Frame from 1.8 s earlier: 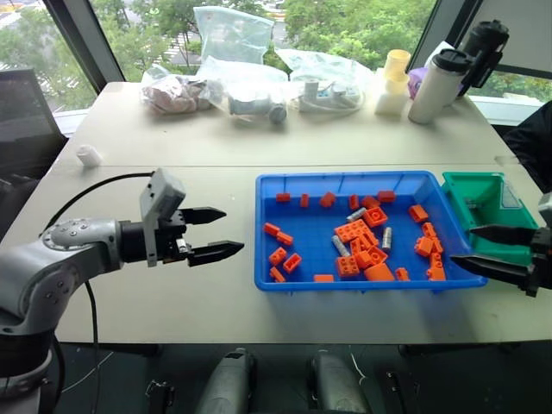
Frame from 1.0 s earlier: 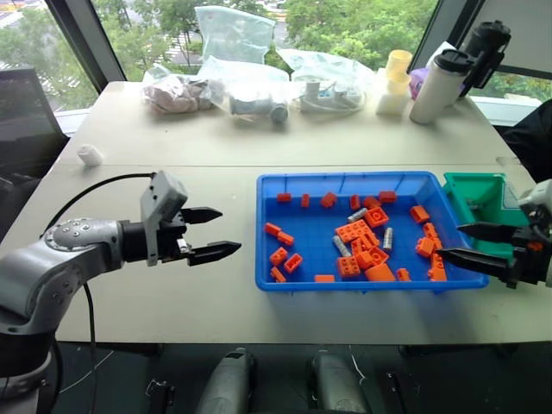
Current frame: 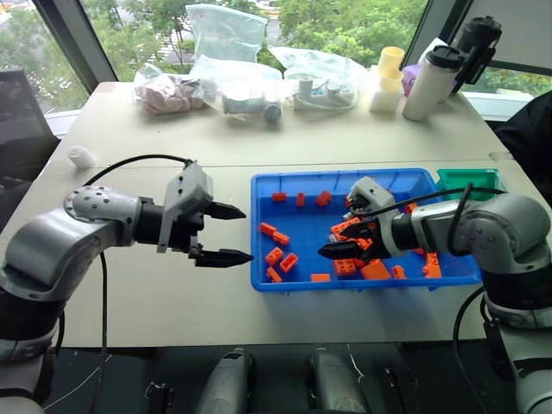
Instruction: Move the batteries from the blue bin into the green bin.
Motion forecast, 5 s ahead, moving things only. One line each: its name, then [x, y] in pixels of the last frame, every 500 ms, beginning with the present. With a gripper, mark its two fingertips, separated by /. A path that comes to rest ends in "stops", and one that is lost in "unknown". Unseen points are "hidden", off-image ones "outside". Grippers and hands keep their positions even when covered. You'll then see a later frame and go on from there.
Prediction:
silver battery: [336, 244] [331, 234] [326, 224] [386, 179] [438, 202] [468, 218] hidden hidden hidden hidden hidden
square orange brick: hidden hidden hidden [373, 216] [370, 215] [368, 214] [368, 214] [368, 214] [367, 215] [355, 209] [315, 238]
long orange brick: [347, 229] [347, 229] [347, 229] [349, 230] [346, 229] [344, 229] [344, 229] [344, 229] [344, 228] [341, 236] [342, 239]
left gripper: [247, 216]/[254, 258] [250, 213]/[260, 254] [253, 211]/[265, 251] [271, 192]/[285, 230] [289, 187]/[302, 226] [291, 183]/[303, 222] [275, 187]/[287, 225] [267, 194]/[280, 232] stops
right gripper: [340, 233]/[317, 251] [334, 226]/[319, 239] [329, 220]/[320, 227] [390, 173]/[383, 178] [446, 187]/[439, 192] [460, 174]/[441, 182] [399, 175]/[374, 188] [364, 199]/[346, 214] [370, 203]/[356, 221] [365, 204]/[349, 217] [358, 200]/[334, 216]

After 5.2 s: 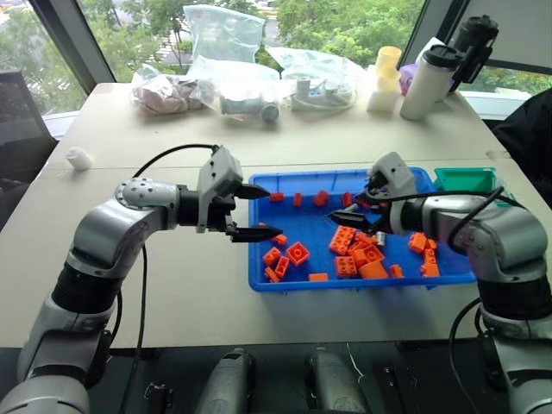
silver battery: [348, 210] [347, 210] [347, 210] [349, 204] [354, 193] [489, 183] hidden hidden hidden hidden hidden
left gripper: [271, 194]/[284, 231] [272, 194]/[285, 231] [273, 193]/[286, 231] [274, 193]/[288, 231] [276, 192]/[290, 230] [321, 181]/[331, 222] [319, 183]/[328, 225] [311, 188]/[320, 230] [303, 193]/[311, 235] [299, 195]/[309, 236] [291, 207]/[298, 249]
right gripper: [354, 198]/[327, 216] [353, 199]/[327, 216] [351, 200]/[328, 217] [350, 198]/[333, 210] [349, 193]/[341, 200] [481, 178]/[473, 181] [457, 197]/[444, 196] [420, 217]/[401, 209] [383, 236]/[358, 223] [379, 240]/[360, 225] [379, 239]/[367, 228]

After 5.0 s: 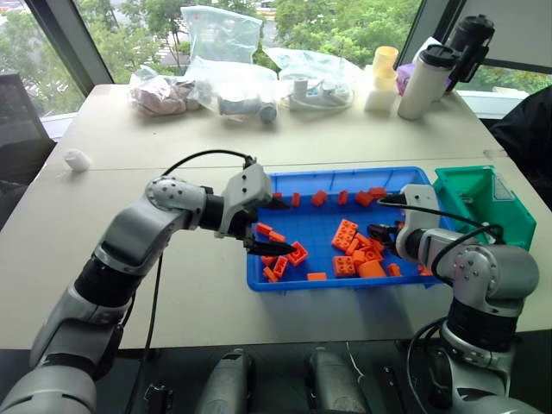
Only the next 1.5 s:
silver battery: [383, 235] [385, 232] [459, 199] [489, 191]
left gripper: [291, 207]/[298, 249] [291, 207]/[298, 249] [307, 180]/[317, 221] [314, 169]/[324, 209]
right gripper: [379, 239]/[367, 228] [382, 231]/[372, 223] [457, 196]/[448, 188] [490, 189]/[481, 181]

